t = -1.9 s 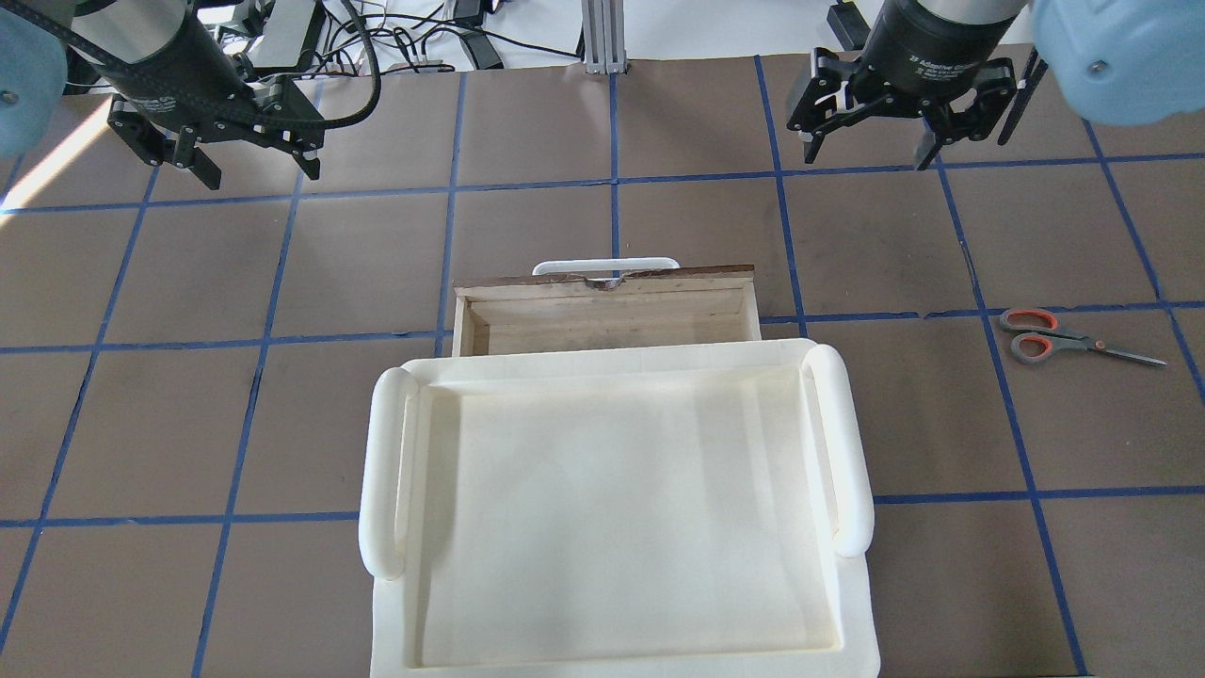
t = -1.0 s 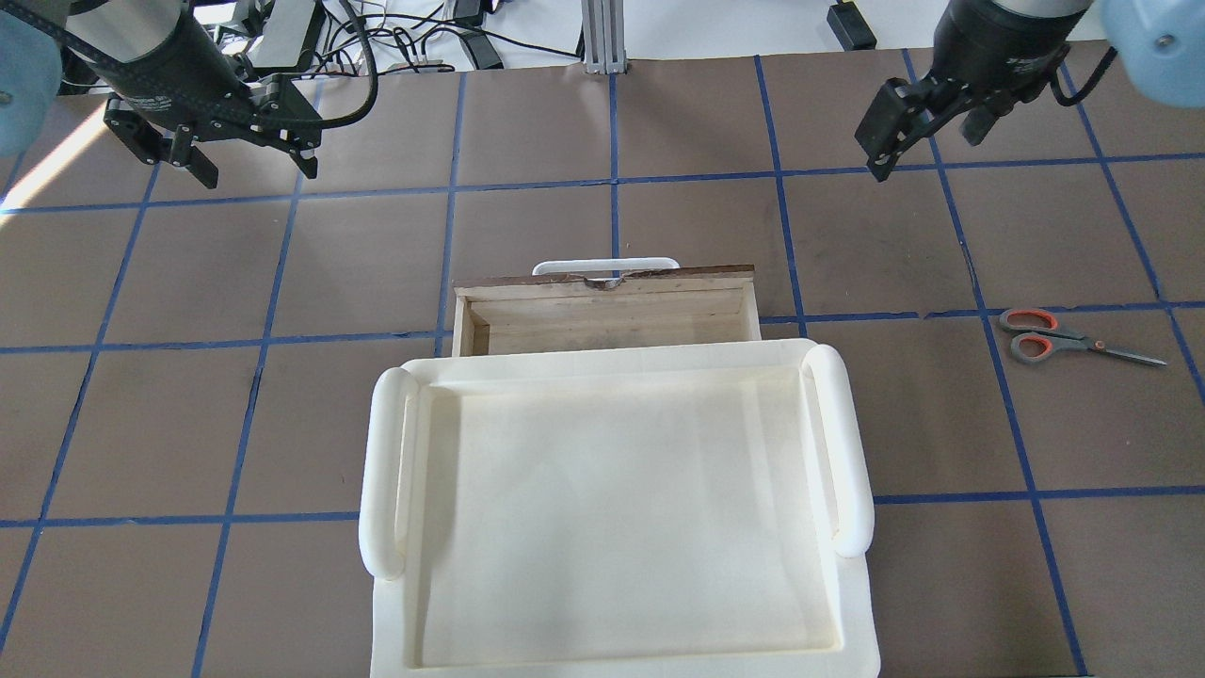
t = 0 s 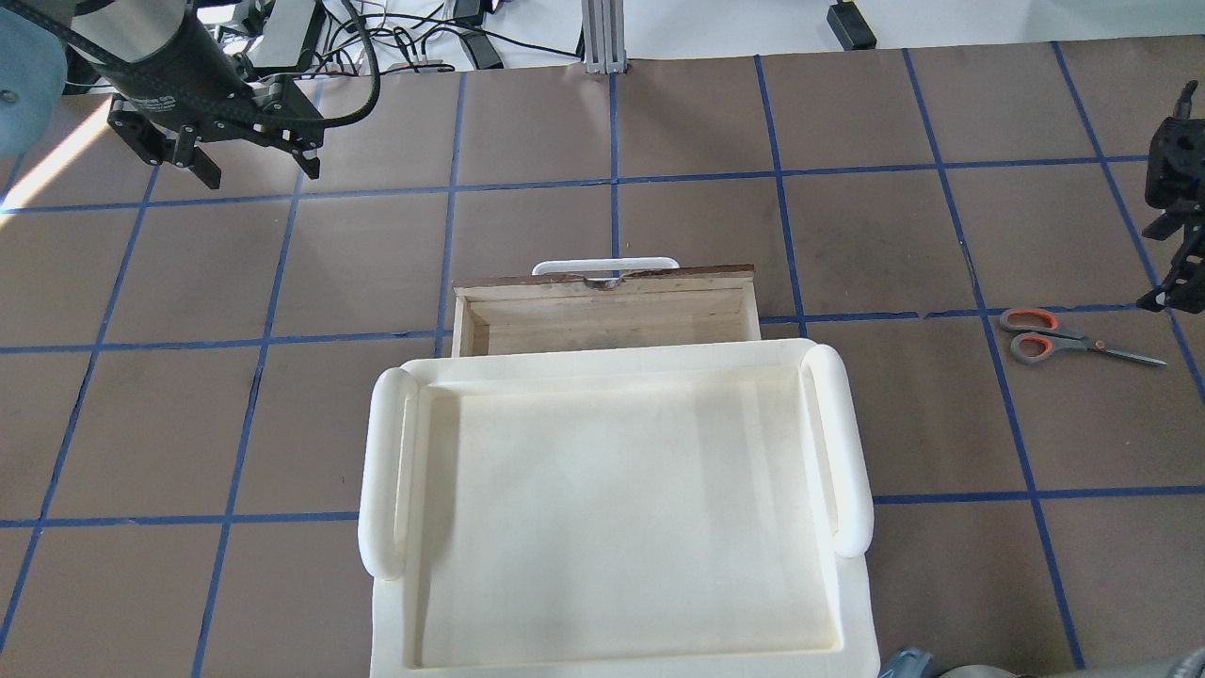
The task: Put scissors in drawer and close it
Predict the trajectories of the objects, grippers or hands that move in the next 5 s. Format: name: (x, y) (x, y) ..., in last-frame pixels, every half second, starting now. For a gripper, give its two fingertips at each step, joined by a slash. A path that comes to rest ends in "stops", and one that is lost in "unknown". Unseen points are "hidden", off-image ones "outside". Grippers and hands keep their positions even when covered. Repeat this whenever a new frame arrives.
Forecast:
scissors with orange and grey handles: (1073, 341) (1073, 341) (1073, 341) (1073, 341) (1073, 341) (1073, 341) (1073, 341) (1075, 344) (1076, 308) (1076, 267) (1062, 224)
robot's right gripper: (1146, 302)/(1152, 237) (1112, 332)/(1116, 270) (1088, 351)/(1089, 291) (1078, 360)/(1079, 302) (1076, 361)/(1077, 308) (1073, 365)/(1074, 315) (1070, 369)/(1070, 324) (1079, 364)/(1079, 333) (1080, 360)/(1080, 342) (1116, 315)/(1115, 296) (1074, 241)/(1073, 220)

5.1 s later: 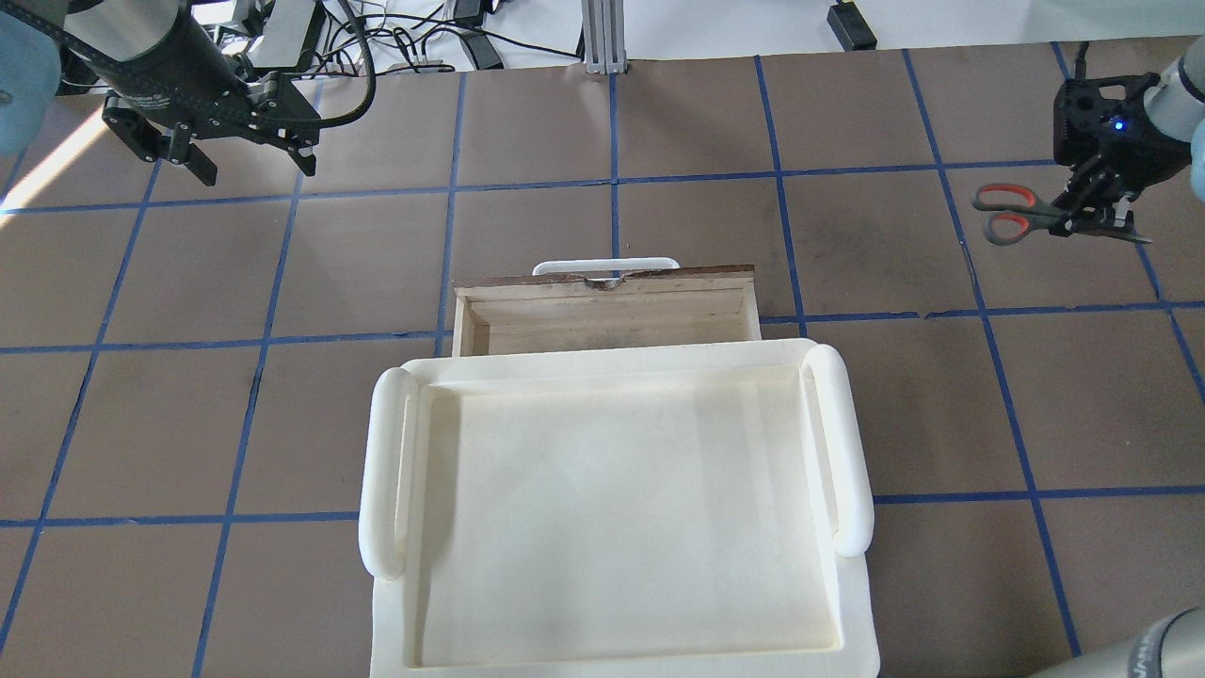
scissors with orange and grey handles: (1052, 218) (919, 174) (778, 163) (672, 214) (610, 257) (603, 284) (598, 301) (592, 310) (590, 312) (592, 320) (593, 327)
robot's right gripper: (1063, 234)/(1063, 214) (918, 187)/(921, 166) (784, 178)/(790, 155) (654, 237)/(661, 214) (611, 272)/(616, 248) (610, 297)/(612, 274) (604, 314)/(606, 290) (601, 327)/(603, 304) (599, 327)/(601, 303) (599, 332)/(601, 309) (604, 349)/(606, 326)

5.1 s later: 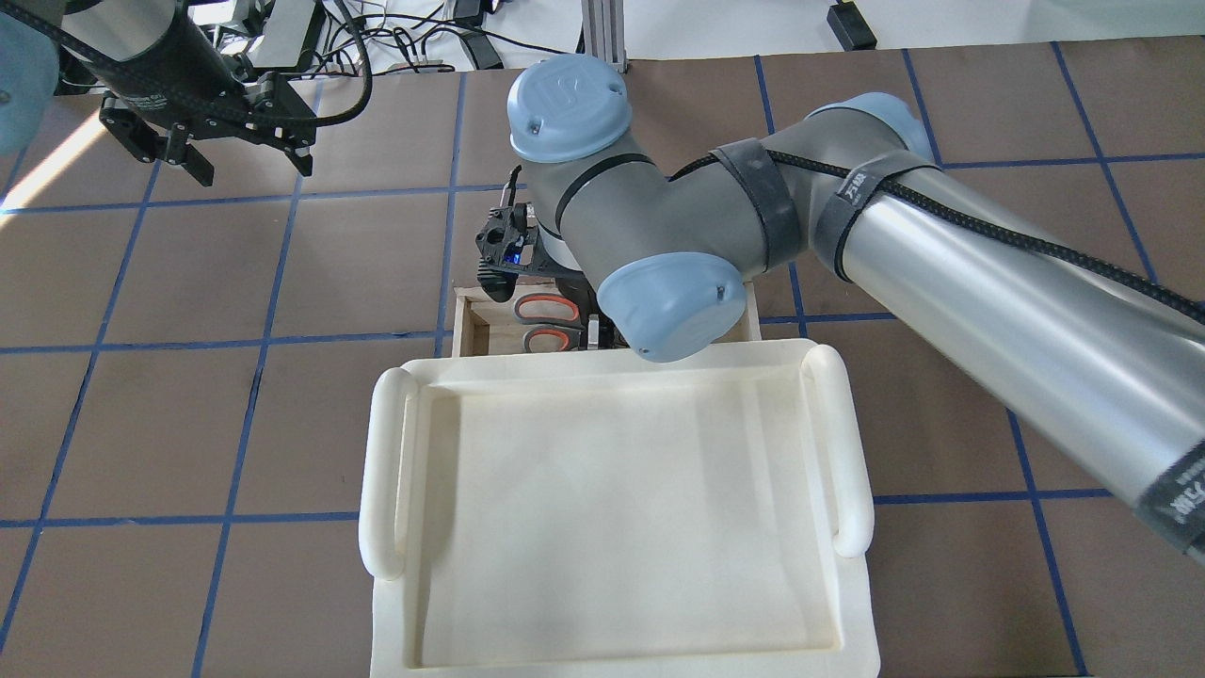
robot's left gripper: (200, 172)/(294, 163) (199, 172)/(294, 163) (199, 172)/(294, 163) (198, 171)/(293, 162) (198, 171)/(293, 162) (198, 172)/(293, 162) (198, 172)/(293, 162) (200, 172)/(294, 163) (209, 176)/(301, 167) (224, 173)/(313, 164) (308, 164)/(392, 154)
robot's right gripper: (603, 349)/(605, 326) (598, 346)/(601, 322) (598, 349)/(600, 326) (600, 355)/(602, 332) (599, 356)/(601, 333) (599, 359)/(602, 335) (593, 371)/(601, 313) (591, 365)/(600, 292) (606, 326)/(618, 249) (688, 234)/(709, 157) (720, 213)/(776, 149)

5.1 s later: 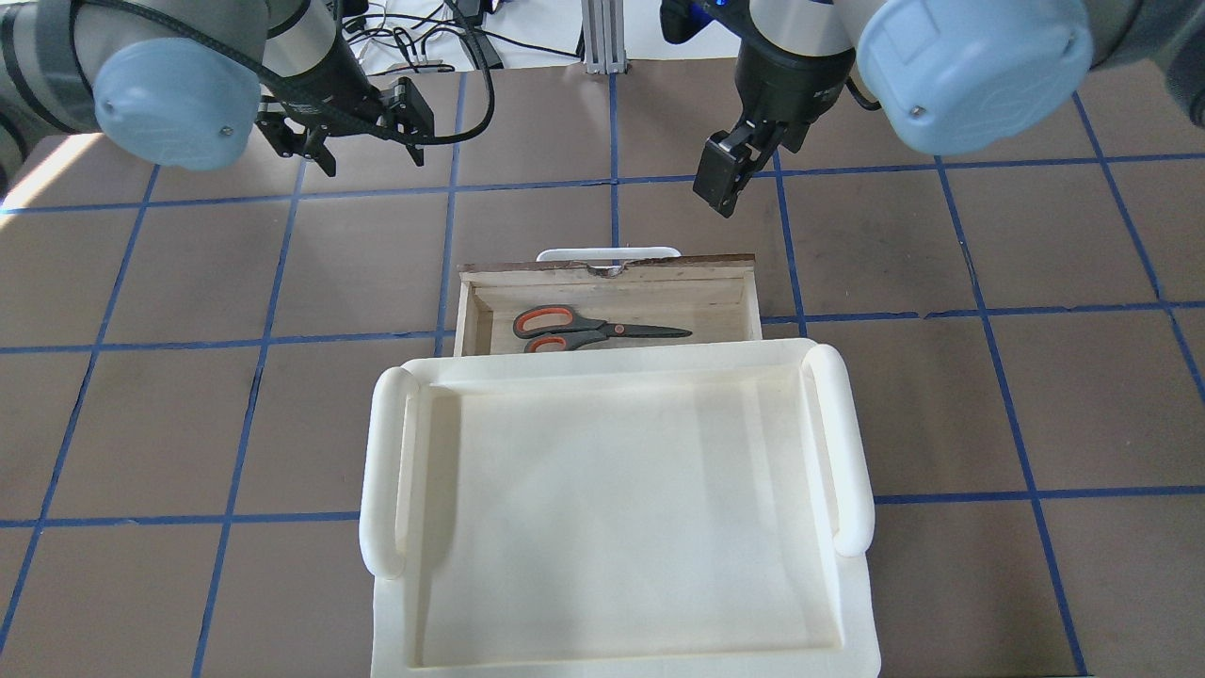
wooden drawer with white handle: (610, 358) (610, 358) (610, 358) (610, 358) (610, 358) (607, 362) (605, 377) (603, 399) (604, 421) (606, 444) hidden
robot's left gripper: (322, 164)/(405, 155) (425, 185)/(501, 174) (501, 224)/(571, 208) (520, 249)/(588, 235) (515, 266)/(584, 253) (508, 276)/(578, 264) (502, 289)/(574, 279) (491, 309)/(566, 300) (490, 335)/(566, 327) (486, 359)/(564, 352) (481, 375)/(560, 369)
robot's right gripper: (721, 210)/(782, 150) (804, 171)/(894, 144) (889, 162)/(995, 157) (902, 157)/(1015, 161) (894, 173)/(1005, 177) (892, 182)/(1003, 185) (891, 191)/(1001, 194) stops

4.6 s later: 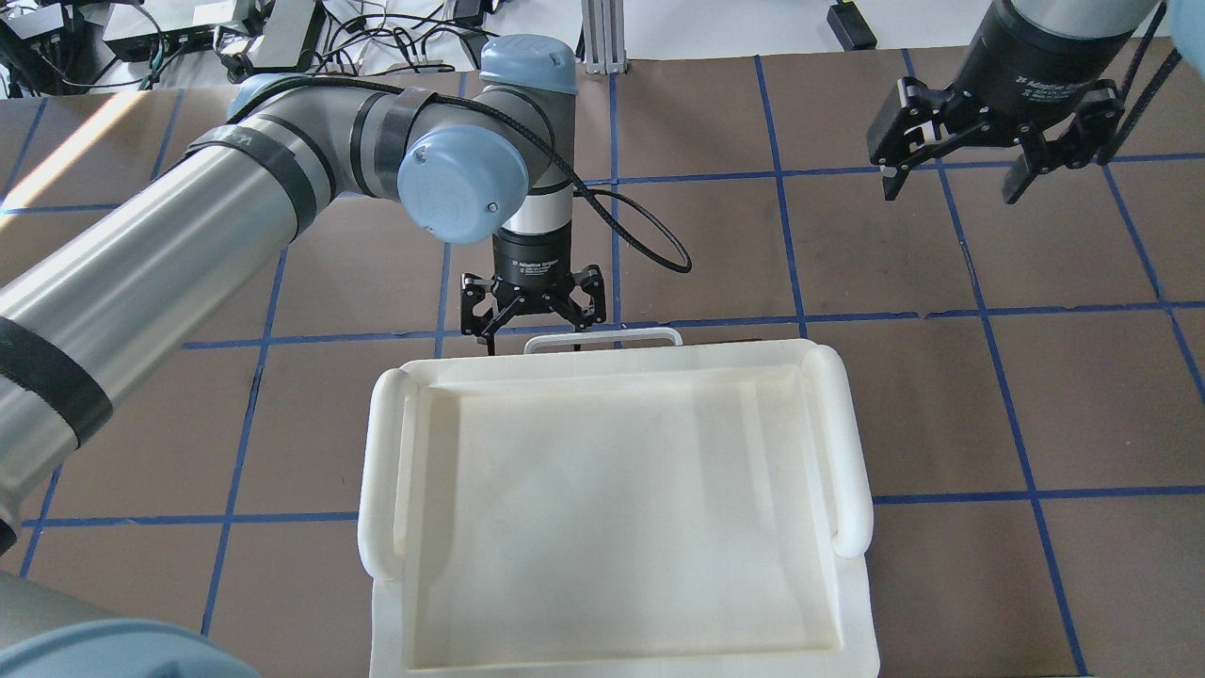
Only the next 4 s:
robot's left gripper: (485, 365)/(564, 358) (480, 377)/(560, 371) (479, 379)/(559, 373) (476, 379)/(557, 373) (467, 317)/(547, 311) (400, 209)/(481, 200) (287, 144)/(374, 136) (229, 139)/(324, 129) (224, 178)/(321, 168)
robot's right gripper: (891, 192)/(1001, 196) (888, 191)/(998, 196) (888, 191)/(998, 196) (888, 192)/(997, 196) (888, 192)/(997, 196) (888, 192)/(997, 197) (891, 188)/(1002, 193) (894, 176)/(1007, 181) (851, 174)/(961, 173)

